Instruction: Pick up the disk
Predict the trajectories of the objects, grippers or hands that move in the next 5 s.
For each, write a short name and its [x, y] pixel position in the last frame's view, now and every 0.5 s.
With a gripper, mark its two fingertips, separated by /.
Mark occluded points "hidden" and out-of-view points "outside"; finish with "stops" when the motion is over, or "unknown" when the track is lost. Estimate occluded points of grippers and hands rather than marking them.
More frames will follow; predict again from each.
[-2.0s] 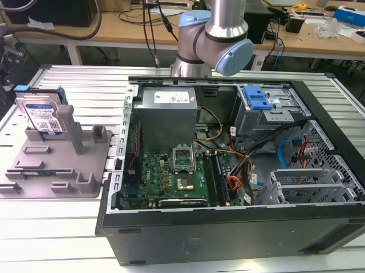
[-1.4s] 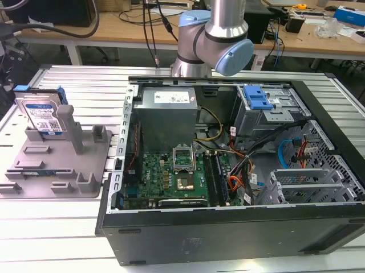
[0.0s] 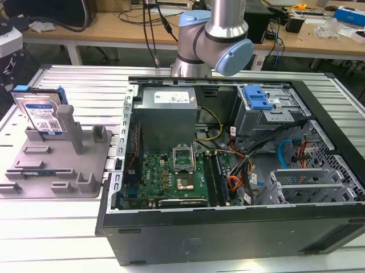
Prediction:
black two-finger gripper: [0, 102]/[14, 103] [0, 101]/[16, 103] [1, 99]/[18, 101] [3, 97]/[20, 100] [5, 95]/[19, 99] [8, 93]/[18, 99] [10, 92]/[17, 99] [10, 91]/[16, 98] [11, 88]/[13, 95] [11, 82]/[9, 89] [14, 77]/[8, 86]

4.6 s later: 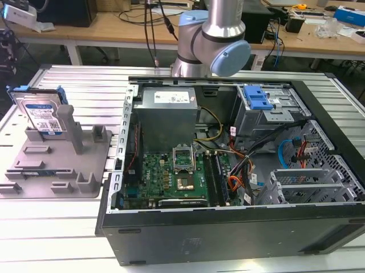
black two-finger gripper: [11, 81]/[8, 88] [14, 76]/[8, 85] [17, 73]/[7, 83] [17, 72]/[8, 82] [18, 74]/[9, 84] [18, 76]/[10, 88] [19, 78]/[12, 90] [21, 80]/[13, 92] [22, 82]/[15, 94] [23, 84]/[17, 96] [26, 87]/[19, 99]

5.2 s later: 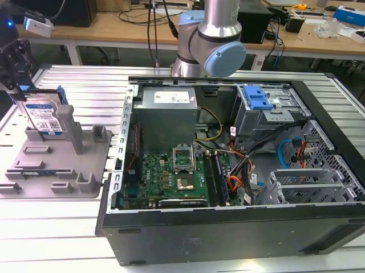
black two-finger gripper: [27, 89]/[20, 101] [27, 90]/[21, 102] [28, 91]/[21, 103] [29, 92]/[22, 104] [29, 93]/[22, 105] [29, 95]/[23, 105] [29, 97]/[24, 106] [29, 98]/[25, 106] [29, 99]/[26, 107] [29, 100]/[26, 107] [27, 97]/[25, 104]

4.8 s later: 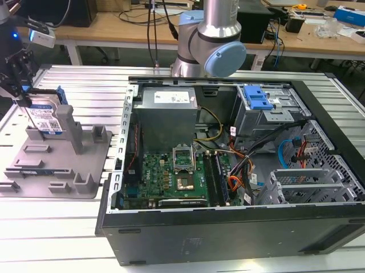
hard disk in blue caddy: [44, 114] [41, 107] [38, 101] [35, 95] [33, 88] [24, 68] [18, 54] [13, 42] [9, 31] [7, 26] [7, 26]
black two-finger gripper: [29, 100]/[26, 107] [24, 92]/[22, 99] [20, 85]/[18, 91] [16, 77]/[14, 84] [12, 69]/[9, 76] [3, 48]/[0, 55] outside outside outside outside outside

